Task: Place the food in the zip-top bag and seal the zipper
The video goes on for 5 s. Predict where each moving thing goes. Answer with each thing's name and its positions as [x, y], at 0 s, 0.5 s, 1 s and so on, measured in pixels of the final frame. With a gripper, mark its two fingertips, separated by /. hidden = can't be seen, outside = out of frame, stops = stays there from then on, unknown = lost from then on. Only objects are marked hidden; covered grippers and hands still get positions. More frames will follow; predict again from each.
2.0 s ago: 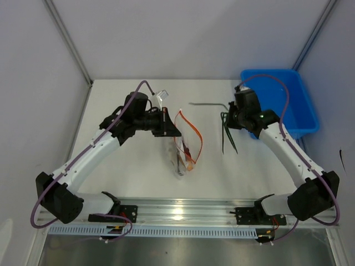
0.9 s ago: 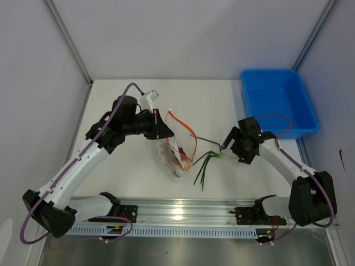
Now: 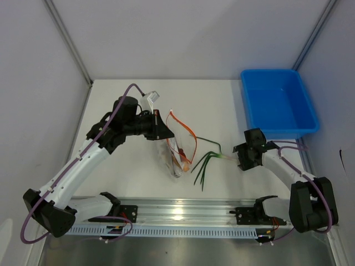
clear zip-top bag with orange zipper: [177, 146] [179, 145] [177, 148] [179, 147] [178, 148] [177, 148] [177, 148] [178, 148] [180, 148] [183, 148] [188, 151]
green onion: [211, 158] [210, 157] [215, 165] [223, 156] [229, 136] [228, 132] [216, 131] [202, 136] [201, 133] [200, 132] [198, 146]
brown meat slab with orange rind: [181, 158] [181, 156] [181, 161] [182, 158] [182, 160] [181, 160] [181, 160] [181, 160] [182, 158] [185, 159] [189, 160]
gray toy fish: [171, 161] [172, 159] [171, 162] [173, 161] [172, 162] [173, 162] [173, 162] [173, 162] [173, 162] [175, 162] [179, 162]
robot's left gripper: [174, 135]/[174, 135] [174, 135]/[174, 135] [174, 136]/[174, 136] [174, 136]/[174, 136] [176, 137]/[176, 137] [177, 135]/[177, 135] [178, 135]/[178, 135] [180, 136]/[180, 136] [178, 135]/[178, 135] [182, 135]/[182, 135] [186, 135]/[186, 135]
robot's right gripper: [235, 153]/[239, 164] [233, 154]/[235, 159] [233, 158]/[233, 158] [239, 144]/[239, 144] [237, 113]/[237, 113] [233, 106]/[233, 106] [216, 105]/[216, 105] [201, 108]/[201, 108] [196, 105]/[196, 105] [195, 102]/[195, 102] [189, 118]/[189, 118]

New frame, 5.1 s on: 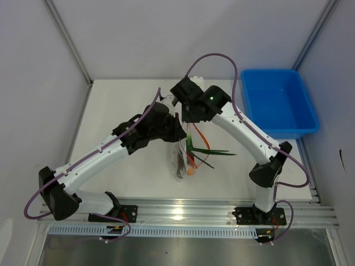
clear zip-top bag with orange zipper: [189, 151] [188, 152] [191, 153] [182, 162] [185, 159] [190, 158] [190, 159] [192, 161] [192, 161] [192, 159] [192, 156]
green onion: [197, 148] [202, 155] [200, 153] [195, 168] [197, 162] [197, 158] [197, 158] [197, 161] [196, 161] [197, 159] [197, 155]
brown meat slab with orange rind: [190, 160] [187, 162] [192, 164] [179, 168] [185, 167] stops
gray toy fish: [180, 162] [175, 162] [180, 163] [166, 162] [171, 164] [177, 164] [176, 166] [179, 167] [179, 167] [180, 166] [179, 164]
robot's left gripper: [186, 135]/[186, 135] [189, 136]/[189, 136] [192, 137]/[192, 137] [190, 142]/[190, 142] [190, 141]/[190, 141] [192, 139]/[192, 139] [193, 141]/[193, 141] [194, 144]/[194, 144] [194, 144]/[194, 144] [194, 142]/[194, 142] [193, 139]/[193, 139]
robot's right gripper: [189, 119]/[189, 119] [198, 125]/[198, 125] [194, 121]/[194, 121] [193, 140]/[193, 140] [189, 140]/[202, 141] [192, 132]/[204, 131] [208, 121]/[217, 122] [205, 125]/[212, 125] [204, 130]/[208, 130] [211, 129]/[211, 129] [219, 127]/[219, 127]

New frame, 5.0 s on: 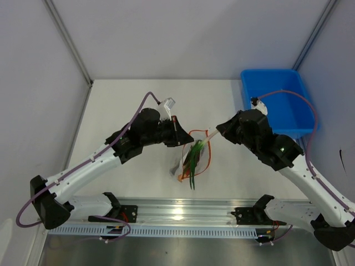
clear zip-top bag with orange zipper: [192, 156] [188, 162] [188, 165] [193, 167] [193, 170] [193, 163] [198, 175] [207, 197] stops
green onion: [197, 155] [191, 159] [189, 168] [189, 174] [188, 175] [192, 165] [192, 171] [209, 188] stops
brown meat slab with orange rind: [187, 167] [187, 170] [190, 174] [197, 175] [197, 175] [189, 169] [196, 178] [197, 198] stops
gray toy fish: [179, 163] [176, 165] [177, 170] [182, 173] [184, 176] [187, 162] [186, 168] [200, 175] stops
robot's left gripper: [193, 139]/[193, 139] [196, 142]/[196, 142] [196, 144]/[196, 144] [198, 141]/[198, 141] [197, 143]/[197, 143] [198, 141]/[198, 141] [199, 145]/[199, 145] [201, 146]/[201, 146] [200, 189]/[202, 193] [208, 208]/[211, 220] [215, 209]/[218, 226]
robot's right gripper: [220, 127]/[220, 127] [208, 137]/[208, 137] [201, 144]/[201, 144] [201, 146]/[201, 146] [196, 149]/[207, 146] [197, 134]/[215, 130] [209, 134]/[226, 129] [213, 139]/[229, 136] [240, 120]/[256, 127] [241, 123]/[256, 129] [239, 127]/[253, 133]

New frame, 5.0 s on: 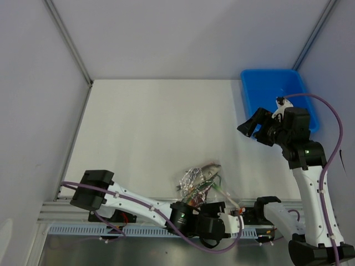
clear zip-top bag with orange zipper: [207, 198] [206, 197] [204, 190] [207, 155] [204, 164] [197, 156] [195, 151] [195, 151] [194, 151] [195, 151] [190, 151]
green onion: [211, 190] [211, 190] [206, 187] [219, 166] [216, 172] [203, 159] [200, 157] [200, 157] stops
brown meat slab with orange rind: [197, 200] [197, 200] [199, 195] [208, 172] [203, 174] [193, 162] [193, 162] [192, 161] [193, 162] [194, 163] [189, 163]
gray toy fish: [201, 175] [201, 175] [200, 172] [202, 176] [200, 177] [191, 159] [192, 160] [192, 160] [192, 161] [191, 165] [187, 164]
robot's left gripper: [215, 209]/[219, 226] [212, 207]/[215, 222] [212, 200]/[212, 200] [201, 134]/[201, 134] [201, 152]/[201, 152] [198, 145]/[198, 145] [191, 142]/[191, 142] [191, 141]/[191, 141] [193, 141]/[193, 141] [192, 141]/[192, 141] [187, 139]/[187, 139]
robot's right gripper: [239, 127]/[253, 133] [241, 131]/[255, 136] [242, 134]/[256, 139] [239, 129]/[253, 134] [230, 128]/[244, 131] [227, 137]/[240, 138] [230, 134]/[239, 135] [215, 142]/[224, 141] [217, 138]/[228, 135] [208, 136]/[211, 133] [203, 141]/[203, 141]

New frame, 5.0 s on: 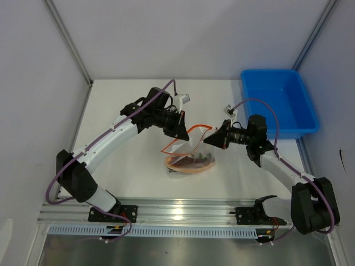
clear zip-top bag with orange zipper: [190, 151] [186, 156] [184, 162] [185, 163] [185, 163] [186, 163] [186, 167] stops
green onion: [199, 159] [197, 164] [195, 168] [196, 170] stops
brown meat slab with orange rind: [190, 163] [187, 168] [185, 174] [187, 175] stops
gray toy fish: [187, 164] [187, 167] [186, 172] [187, 173] stops
robot's left gripper: [188, 139]/[188, 139] [180, 124]/[188, 130] [198, 128]/[204, 136] [204, 133]/[209, 140] [206, 136]/[210, 141] [209, 139]/[210, 140] [211, 144]/[211, 144] [207, 143]/[207, 143] stops
robot's right gripper: [203, 140]/[203, 140] [203, 146]/[203, 146] [200, 151]/[200, 151] [201, 152]/[201, 152] [201, 152]/[201, 152] [201, 152]/[201, 152] [201, 154]/[202, 153] [201, 153]/[201, 153] [200, 153]/[200, 153] [199, 154]/[199, 154] [201, 152]/[201, 152]

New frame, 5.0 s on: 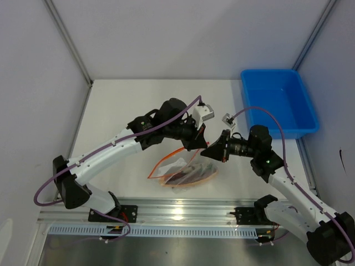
clear zip-top bag with orange zipper: [185, 167] [199, 174] [188, 173] [182, 169] [181, 169] [181, 169] [181, 169] [190, 171] [197, 172] [198, 174] [179, 181]
green onion: [196, 171] [212, 176] [202, 175] [196, 175] [196, 176] [196, 178] [198, 178] [207, 179] [214, 178] [216, 177] [189, 181]
brown meat slab with orange rind: [188, 177] [207, 181] [194, 181] [186, 176] [185, 178] [185, 179] [186, 179] [195, 181] [203, 181] [205, 182] [175, 188]
gray toy fish: [189, 175] [206, 178] [194, 180] [186, 176] [186, 178] [186, 179] [187, 179] [197, 180] [205, 180] [206, 180] [181, 185]
robot's left gripper: [206, 145]/[206, 145] [205, 146]/[205, 146] [205, 147]/[205, 147] [204, 153]/[204, 153] [202, 153]/[202, 153] [202, 151]/[202, 151] [202, 151]/[202, 151] [202, 151]/[202, 151] [201, 153]/[201, 153] [199, 156]/[199, 156] [198, 160]/[198, 160]
robot's right gripper: [201, 152]/[201, 152] [209, 148]/[209, 148] [199, 159]/[200, 153] [195, 160]/[195, 157] [193, 163]/[194, 160] [195, 166]/[195, 162] [193, 161]/[193, 161] [199, 157]/[199, 157] [203, 153]/[203, 153] [200, 156]/[200, 154] [196, 164]/[196, 160]

